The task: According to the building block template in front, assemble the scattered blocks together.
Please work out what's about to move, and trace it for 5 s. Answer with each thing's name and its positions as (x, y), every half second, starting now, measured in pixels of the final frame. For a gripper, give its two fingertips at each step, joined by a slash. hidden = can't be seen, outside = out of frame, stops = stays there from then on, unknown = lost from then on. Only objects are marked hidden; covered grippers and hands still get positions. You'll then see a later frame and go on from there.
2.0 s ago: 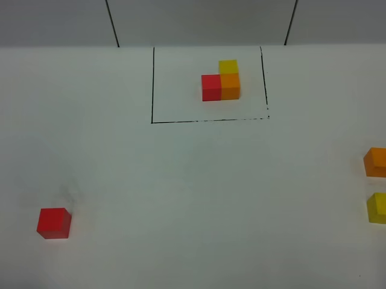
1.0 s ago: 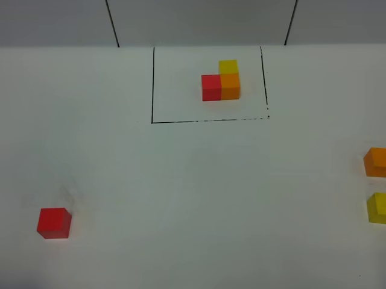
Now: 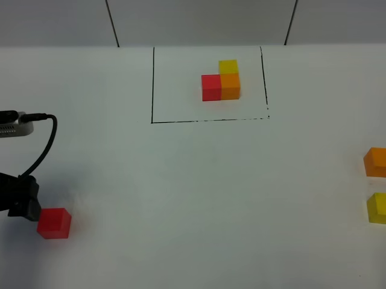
red cube: (54, 223) (54, 223) (54, 223) (54, 223) (54, 223) (54, 223) (68, 217) (103, 202) (138, 187) (187, 177) (200, 174)
left gripper: (35, 219)/(34, 190) (39, 203)/(35, 177) (49, 199)/(45, 173) (65, 216)/(64, 190) (69, 232)/(73, 207) (73, 233)/(78, 210) (87, 229)/(89, 207) (115, 218)/(111, 193) (144, 207)/(132, 179) (188, 204)/(183, 171) (197, 201)/(198, 167)

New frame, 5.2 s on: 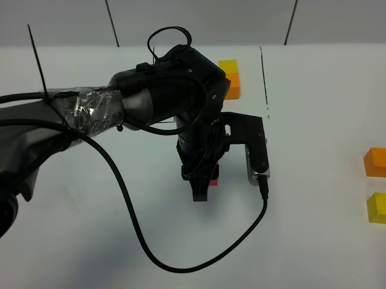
red cube: (206, 172) (210, 194) (219, 204) (212, 202) (208, 200) stops
left gripper: (200, 199)/(204, 165) (211, 219)/(210, 184) (222, 228)/(218, 193) (217, 228)/(213, 193) (213, 228)/(209, 192) (208, 226)/(207, 191) (207, 215)/(206, 185) (177, 170)/(169, 151) (74, 138)/(60, 121) outside outside

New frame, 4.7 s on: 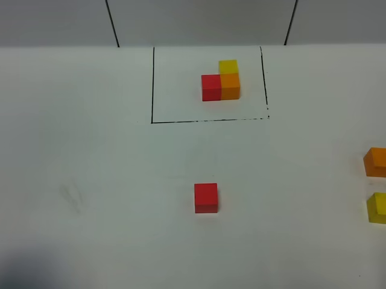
right gripper: outside outside outside outside outside outside outside outside outside (380, 169)/(373, 152) (365, 162)/(359, 144)

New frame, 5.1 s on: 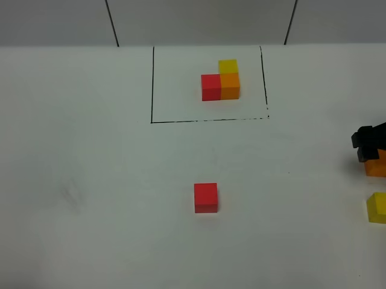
orange cube: (378, 162) (378, 162) (378, 162) (378, 162) (378, 162) (378, 162) (383, 163) (342, 165) (297, 176) (276, 189) (264, 192)
right gripper: (362, 160)/(356, 142) (359, 165)/(353, 147) (361, 169)/(354, 151) (363, 169)/(356, 151) (366, 169)/(359, 152) (366, 169)/(358, 152) (375, 172)/(358, 154) (334, 181)/(337, 156) (311, 207)/(298, 172) (294, 219)/(278, 183) (279, 223)/(265, 186)

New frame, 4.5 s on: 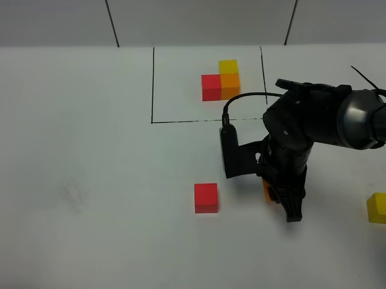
orange cube: (276, 189) (264, 192) (252, 195) (241, 197) (238, 197) (235, 197) (233, 197) (231, 197) (229, 197) stops
right gripper: (294, 220)/(277, 184) (279, 223)/(265, 186) (264, 227)/(252, 188) (251, 229)/(242, 190) (248, 230)/(239, 190) (245, 230)/(236, 190) (244, 230)/(234, 190) (243, 230)/(233, 191) (242, 231)/(231, 191) (240, 231)/(230, 191) (237, 226)/(233, 194)

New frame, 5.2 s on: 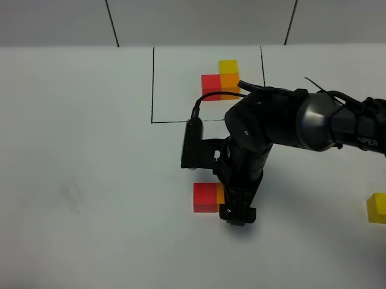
yellow cube: (380, 208) (380, 208) (380, 208) (380, 208) (380, 208) (380, 208) (380, 208) (381, 209) (371, 190) (322, 148) (252, 144)
right gripper: (236, 224)/(234, 196) (245, 220)/(241, 197) (259, 202)/(249, 185) (303, 184)/(290, 167) (361, 181)/(351, 162) (372, 187)/(363, 167) (370, 194)/(360, 172) (369, 201)/(367, 184) (361, 184)/(378, 179) (310, 144)/(336, 141) (238, 141)/(266, 137)

